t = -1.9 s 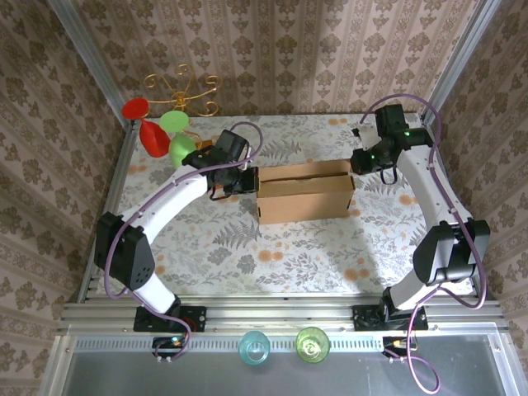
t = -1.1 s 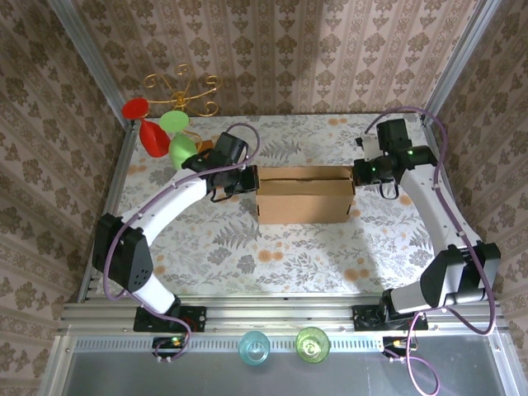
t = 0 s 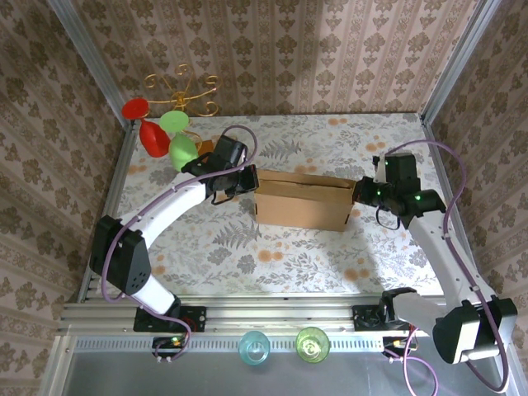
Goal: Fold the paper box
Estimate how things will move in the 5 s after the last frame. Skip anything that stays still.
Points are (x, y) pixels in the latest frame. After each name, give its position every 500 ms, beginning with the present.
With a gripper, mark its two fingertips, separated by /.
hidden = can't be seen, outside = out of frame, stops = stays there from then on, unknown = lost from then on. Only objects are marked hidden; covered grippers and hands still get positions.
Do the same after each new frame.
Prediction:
robot's left gripper: (255, 184)/(255, 184) (255, 184)/(256, 184) (255, 184)/(255, 184) (255, 185)/(255, 184) (247, 187)/(256, 183) (231, 180)/(241, 179) (243, 180)/(252, 184) (248, 170)/(258, 176) (258, 169)/(259, 169) stops

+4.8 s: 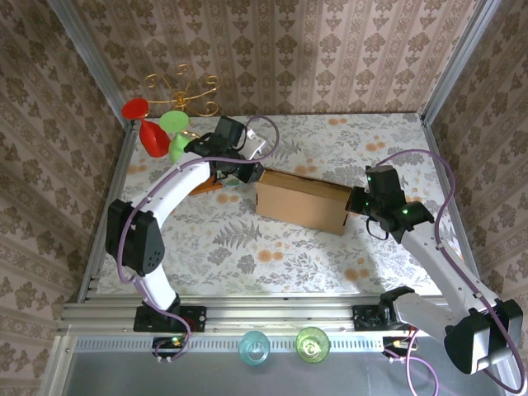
brown cardboard box: (304, 200) (302, 200) (301, 201) (300, 202) (300, 202) (299, 202) (299, 202) (299, 205) (300, 210) (301, 214) (301, 216)
robot's left gripper: (257, 171)/(261, 174) (259, 170)/(259, 170) (256, 176)/(256, 176) (256, 173)/(257, 173) (257, 173)/(258, 173) (259, 172)/(259, 172) (257, 173)/(258, 173) (257, 174)/(258, 174) (258, 174)/(259, 174) (254, 189)/(255, 189) (254, 192)/(254, 192)

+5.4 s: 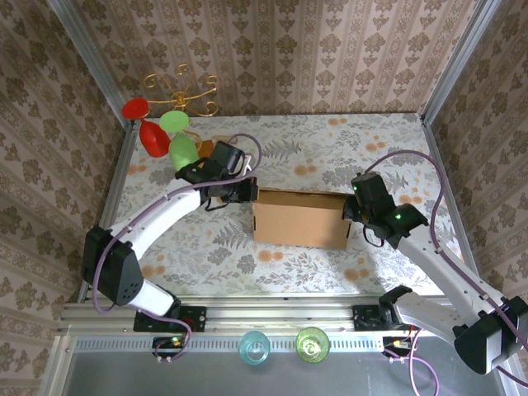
brown cardboard box: (301, 219) (306, 220) (307, 220) (308, 220) (307, 218) (307, 218) (307, 218) (311, 218) (308, 215) (311, 221) (315, 223)
robot's left gripper: (256, 195)/(256, 195) (258, 196)/(259, 196) (260, 196)/(260, 196) (261, 196)/(261, 196) (258, 197)/(263, 197) (240, 188)/(252, 184) (251, 201)/(261, 194) (261, 201)/(264, 199) (258, 196)/(260, 195) (259, 210)/(263, 209) (261, 219)/(264, 217)
robot's right gripper: (352, 203)/(353, 203) (354, 198)/(370, 207) (348, 199)/(356, 226) (348, 192)/(349, 219) (345, 199)/(345, 216) (345, 201)/(345, 216) (345, 204)/(345, 217) (346, 206)/(346, 217) (336, 198)/(338, 208) (341, 221)/(342, 231) (345, 234)/(347, 241)

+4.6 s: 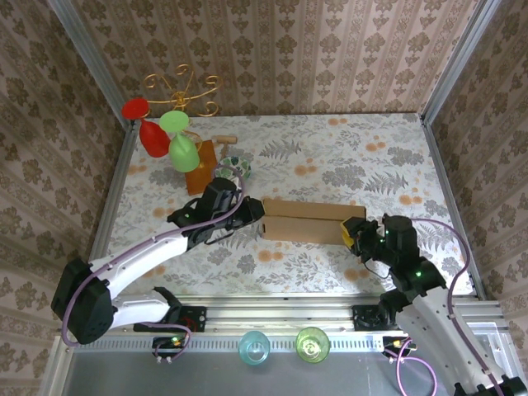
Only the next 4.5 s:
robot's left gripper: (260, 211)/(264, 209) (261, 221)/(264, 220) (250, 243)/(255, 241) (213, 230)/(234, 217) (137, 246)/(165, 227) (139, 224)/(170, 218) (137, 209)/(167, 203) (138, 198)/(169, 194) (140, 187)/(169, 184) (138, 196)/(166, 189)
robot's right gripper: (342, 223)/(343, 232) (346, 237)/(348, 244) (351, 264)/(355, 272) (360, 212)/(382, 235) (389, 196)/(420, 212) (368, 205)/(399, 208) (354, 188)/(383, 188) (353, 184)/(382, 184) stops

